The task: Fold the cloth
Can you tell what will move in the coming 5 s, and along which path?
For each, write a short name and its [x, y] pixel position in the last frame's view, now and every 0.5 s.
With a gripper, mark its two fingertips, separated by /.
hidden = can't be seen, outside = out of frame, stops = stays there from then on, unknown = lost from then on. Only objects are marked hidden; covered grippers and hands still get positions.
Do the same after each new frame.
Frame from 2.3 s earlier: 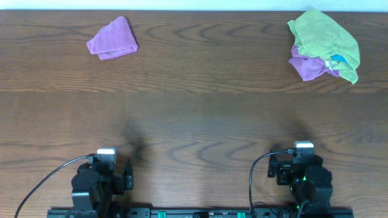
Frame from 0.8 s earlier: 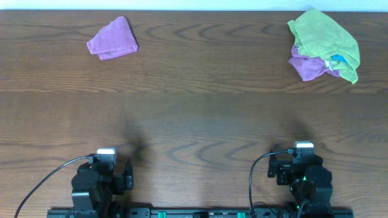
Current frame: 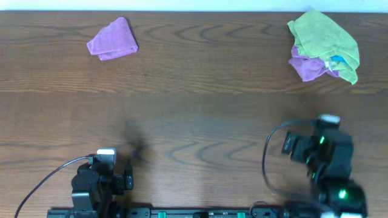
green cloth: [326, 38] [326, 38] [326, 38] [326, 38] [326, 38] [326, 37] [327, 36] [271, 74] [214, 111] [198, 118] [194, 117]
robot's right gripper: [289, 131]/[322, 138] [314, 70]/[348, 83] [327, 41]/[356, 53] [316, 38]/[338, 47] [312, 38]/[330, 47] [320, 41]/[321, 42] [326, 31]/[326, 31] [279, 51]/[279, 51] [204, 98]/[204, 98] [181, 119]/[181, 119] [209, 71]/[230, 68]

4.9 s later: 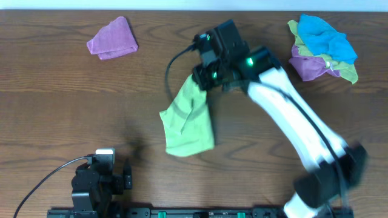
green cloth: [189, 121] [195, 116] [195, 114] [195, 114] [195, 114] [194, 112] [193, 110] [192, 108] [190, 104] stops
robot's left gripper: [97, 160]/[128, 161] [101, 154]/[131, 156] [109, 151]/[138, 152] [121, 136]/[148, 136] [124, 136]/[149, 136] [123, 133]/[149, 133] stops
robot's right gripper: [195, 76]/[202, 74] [233, 66]/[258, 70] [204, 94]/[223, 97] [182, 106]/[199, 107] [179, 112]/[197, 115] [180, 111]/[196, 113] [177, 112]/[188, 112] [182, 105]/[182, 105] [156, 81]/[176, 76] [178, 105]/[200, 102] [180, 120]/[199, 113]

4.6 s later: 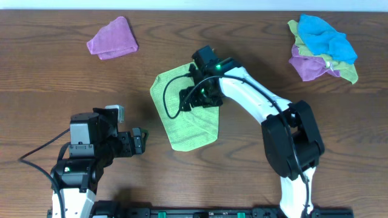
green cloth: [189, 102] [189, 102] [189, 102] [189, 102] [190, 103] [197, 107] [203, 111] [207, 113] stops
robot's left gripper: [121, 133]/[147, 132] [121, 134]/[147, 133] [121, 135]/[147, 134] [121, 137]/[148, 135] [121, 137]/[147, 135] [127, 142]/[147, 128] [131, 144]/[148, 126] [133, 145]/[148, 125] [149, 155]/[163, 138] [158, 163]/[168, 145] [160, 162]/[168, 143]
robot's right gripper: [180, 110]/[202, 106] [182, 120]/[200, 113] [181, 119]/[198, 112] [187, 119]/[194, 116] [197, 114]/[197, 114] [226, 104]/[226, 104] [249, 136]/[249, 136] [229, 122]/[257, 130] [245, 135]/[269, 145] [246, 139]/[261, 152] [248, 135]/[262, 149]

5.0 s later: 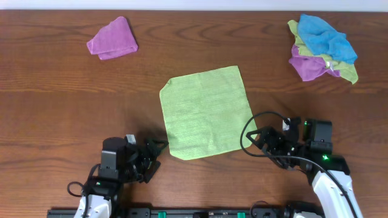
green cloth: [207, 113] [207, 113] [207, 113] [207, 113] [206, 113] [205, 112] [205, 111] [204, 111] [207, 113] [207, 111] [206, 99]
robot's left gripper: [160, 162]/[168, 143] [167, 155]/[176, 137] [176, 152]/[182, 140] [180, 152]/[181, 152] [178, 148]/[178, 148] [178, 143]/[178, 142] [177, 141]/[177, 141] [171, 138]/[172, 137] [172, 136]/[173, 136] [169, 129]/[170, 129] [162, 107]/[162, 107]
robot's right gripper: [248, 135]/[262, 149] [248, 133]/[262, 147] [248, 133]/[262, 148] [249, 134]/[263, 148] [251, 133]/[265, 147] [245, 125]/[254, 137] [242, 132]/[246, 136] [245, 135]/[245, 135] [248, 142]/[248, 142] [249, 138]/[249, 138] [248, 117]/[248, 117]

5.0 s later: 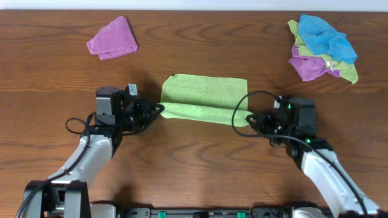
green cloth: [206, 99] [205, 94] [205, 92] [204, 91] [209, 91] stops
robot's left gripper: [162, 107]/[162, 107] [163, 84]/[163, 84] [166, 80]/[167, 80] [164, 82]/[164, 81] [151, 83]/[161, 75] [156, 73]/[163, 67] [176, 82]/[177, 82] [177, 89]/[177, 89] [179, 89]/[179, 89] stops
robot's right gripper: [248, 117]/[248, 117] [249, 92]/[249, 92] [248, 86]/[248, 86] [245, 83]/[245, 83] [245, 79]/[257, 86] [246, 80]/[266, 94] [242, 90]/[259, 109] [242, 100]/[255, 120] [237, 91]/[246, 109] [242, 93]/[246, 99] [246, 93]/[246, 93]

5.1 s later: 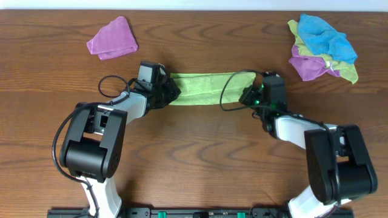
green cloth: [210, 88] [202, 84] [195, 86] [192, 86] stops
robot's left gripper: [180, 92]/[181, 92] [181, 92]/[181, 91] [181, 92]/[181, 92] [170, 73]/[170, 73] [147, 70]/[148, 69] [145, 69]/[145, 69] [138, 69]/[138, 68] [130, 63]/[132, 62] [134, 81]/[150, 66] [151, 89]/[168, 74] [156, 99]/[171, 83]
robot's right gripper: [244, 89]/[244, 89] [220, 70]/[220, 70] [201, 79]/[201, 79] [198, 79]/[198, 79] [184, 85]/[184, 85] [175, 95]/[181, 93] [162, 102]/[172, 98] [172, 89]/[190, 84] [220, 96]/[248, 93] [247, 152]/[274, 152] [256, 160]/[280, 163]

